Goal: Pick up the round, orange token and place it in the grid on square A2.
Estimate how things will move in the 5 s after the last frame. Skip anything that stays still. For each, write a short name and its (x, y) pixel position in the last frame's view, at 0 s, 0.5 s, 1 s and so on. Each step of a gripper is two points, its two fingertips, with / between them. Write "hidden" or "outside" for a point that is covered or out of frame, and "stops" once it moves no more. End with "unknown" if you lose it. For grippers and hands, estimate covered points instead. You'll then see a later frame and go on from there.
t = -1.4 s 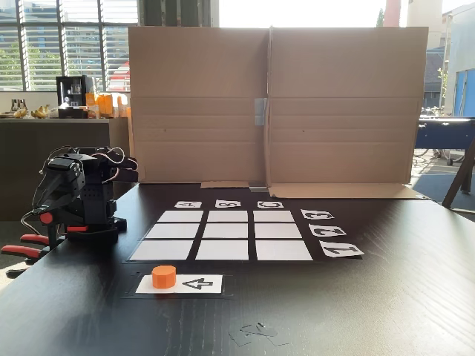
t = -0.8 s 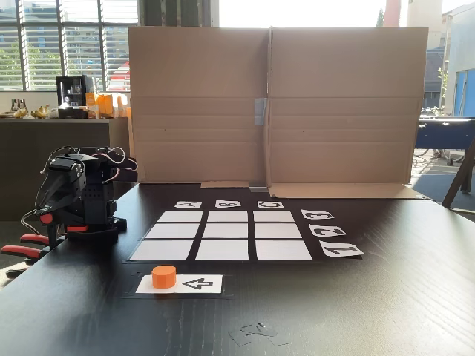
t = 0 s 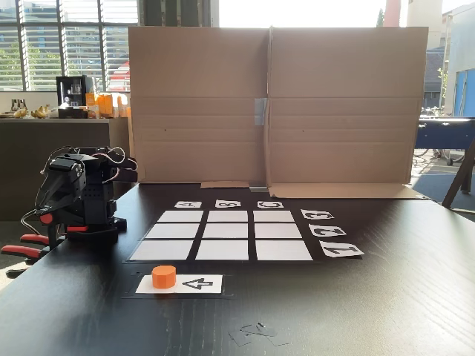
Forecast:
orange token: (164, 277) (164, 277) (164, 277) (164, 277) (164, 277) (164, 277) (164, 277) (164, 277) (162, 276) (150, 275) (139, 256)
gripper: (35, 214)/(35, 214) (46, 212)/(45, 210) (64, 193)/(59, 178) (80, 190)/(77, 179) (106, 212)/(109, 209) (140, 236)/(148, 239) (161, 246)/(170, 254) (159, 259)/(166, 272) (159, 274)/(165, 290) (157, 277)/(159, 283) (137, 265)/(136, 269)

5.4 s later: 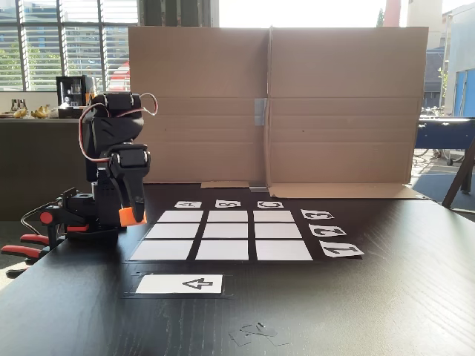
orange token: (133, 216) (136, 173) (167, 171) (173, 182) (180, 193) (178, 207) (172, 219) (170, 223) (173, 227) stops
gripper: (132, 229)/(135, 228) (130, 187)/(140, 182) (157, 182)/(170, 178) (175, 190)/(187, 186) (179, 198)/(187, 195) (172, 217)/(178, 214) (165, 230)/(171, 226) (164, 233)/(170, 229) (166, 234)/(175, 228) (193, 221)/(207, 212) (217, 164)/(231, 147)

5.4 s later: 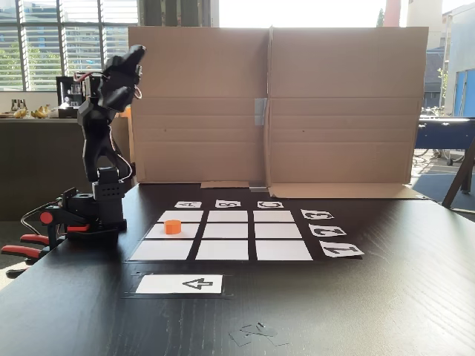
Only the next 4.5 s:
gripper: (154, 102)/(164, 75) (41, 95)/(47, 69) (32, 162)/(32, 161) (42, 195)/(42, 195) (43, 207)/(43, 207) (48, 216)/(48, 216) (49, 217)/(49, 216) (50, 215)/(50, 214) (55, 215)/(55, 214) (55, 215)/(55, 214)

